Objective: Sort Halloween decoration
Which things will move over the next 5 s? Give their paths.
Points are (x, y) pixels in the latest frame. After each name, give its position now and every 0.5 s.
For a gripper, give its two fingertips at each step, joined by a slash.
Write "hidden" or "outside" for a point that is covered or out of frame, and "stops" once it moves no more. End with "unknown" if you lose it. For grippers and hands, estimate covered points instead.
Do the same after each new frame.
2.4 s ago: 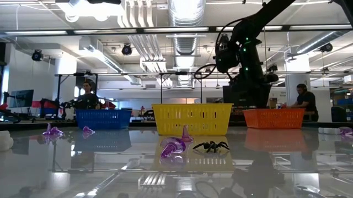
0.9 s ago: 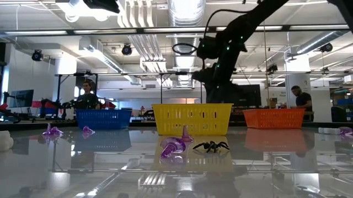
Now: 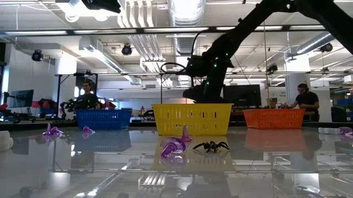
robot's left gripper: (121, 12)/(120, 9) (121, 12)/(120, 9) (120, 12)/(120, 9) (117, 16)/(116, 13) (116, 16)/(115, 13) (114, 18)/(113, 15) (114, 18)/(112, 14) (114, 18)/(111, 13) stops
robot's right gripper: (203, 126)/(207, 127) (206, 127)/(208, 127) (209, 117)/(209, 118) (202, 95)/(203, 95) (198, 87)/(199, 87) (197, 107)/(197, 107) (196, 108)/(197, 108) (198, 109)/(198, 109) (197, 108)/(197, 109) (193, 108)/(194, 108) (193, 108)/(194, 108)

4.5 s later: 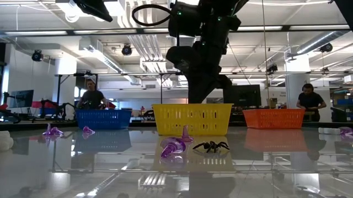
robot's left gripper: (112, 20)/(109, 15) (111, 20)/(109, 14) (111, 20)/(109, 14) (111, 20)/(109, 14) (112, 21)/(110, 15) (115, 25)/(110, 16) (120, 24)/(112, 13) (138, 51)/(130, 43) (158, 60)/(152, 51) (181, 68)/(175, 57) (189, 86)/(185, 74)
robot's right gripper: (193, 108)/(194, 108) (193, 108)/(194, 108) (188, 106)/(198, 110) (182, 103)/(192, 108) (169, 97)/(179, 103) (187, 96)/(196, 102) (209, 70)/(217, 76) (234, 46)/(240, 52) (249, 30)/(254, 36) (251, 26)/(255, 31) (252, 26)/(256, 31)

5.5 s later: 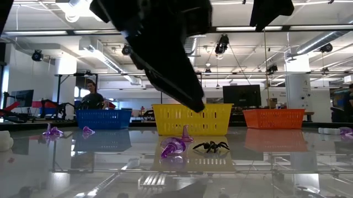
black toy spider: (211, 146) (211, 146) (211, 146) (210, 146) (199, 146) (174, 98) (154, 85) (135, 71) (120, 84) (113, 102) (110, 106)
robot's left gripper: (204, 102)/(204, 91) (213, 125)/(215, 121) (209, 150)/(211, 150) (208, 153)/(209, 153) (204, 130)/(204, 130) (176, 89)/(176, 89) (151, 61)/(151, 61) (135, 63)/(135, 63) (121, 83)/(121, 83) (114, 101)/(114, 101) (111, 103)/(111, 103)

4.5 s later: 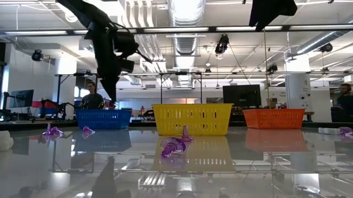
robot's left gripper: (114, 101)/(114, 101) (111, 103)/(111, 103) (110, 104)/(110, 104) (100, 99)/(100, 98) (104, 76)/(104, 74) (104, 72)/(103, 69) stops
robot's right gripper: (251, 27)/(256, 31) (251, 27)/(257, 32) (249, 32)/(255, 36) (247, 31)/(251, 35) (256, 38)/(264, 41) (276, 53)/(289, 52) (306, 51)/(319, 53) outside outside outside outside

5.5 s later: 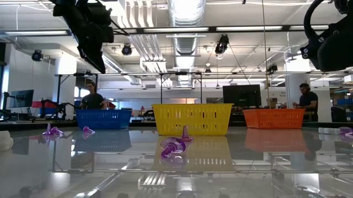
translucent purple decoration: hidden hidden hidden (341, 113) (295, 86) (259, 69) (260, 82) (261, 96) (261, 105) hidden hidden
robot's left gripper: (104, 73)/(104, 70) (104, 73)/(104, 70) (104, 73)/(104, 70) (104, 73)/(104, 70) (104, 73)/(104, 70) (104, 73)/(104, 70) (101, 75)/(102, 73) (101, 75)/(102, 73) (101, 78)/(103, 77) (105, 85)/(106, 84) (124, 79)/(125, 77)
robot's right gripper: outside outside outside outside (285, 71)/(285, 71) (262, 65)/(262, 65) (263, 77)/(264, 77) (263, 94)/(263, 93) (268, 110)/(268, 110) (268, 112)/(269, 112) (263, 110)/(268, 109)

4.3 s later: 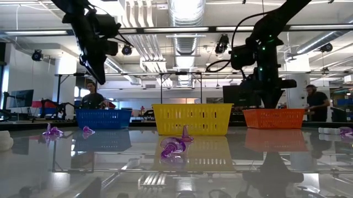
robot's left gripper: (102, 84)/(104, 83) (113, 81)/(114, 80) (141, 82)/(142, 80) (163, 89)/(164, 87) (176, 107)/(177, 105) (181, 111)/(183, 109) (183, 111)/(185, 110) (181, 113)/(184, 112) (186, 115)/(188, 114) (189, 125)/(191, 124) (189, 124)/(189, 124)
robot's right gripper: (272, 114)/(272, 114) (266, 112)/(269, 111) (253, 100)/(258, 100) (238, 82)/(242, 82) (233, 75)/(237, 76) stops

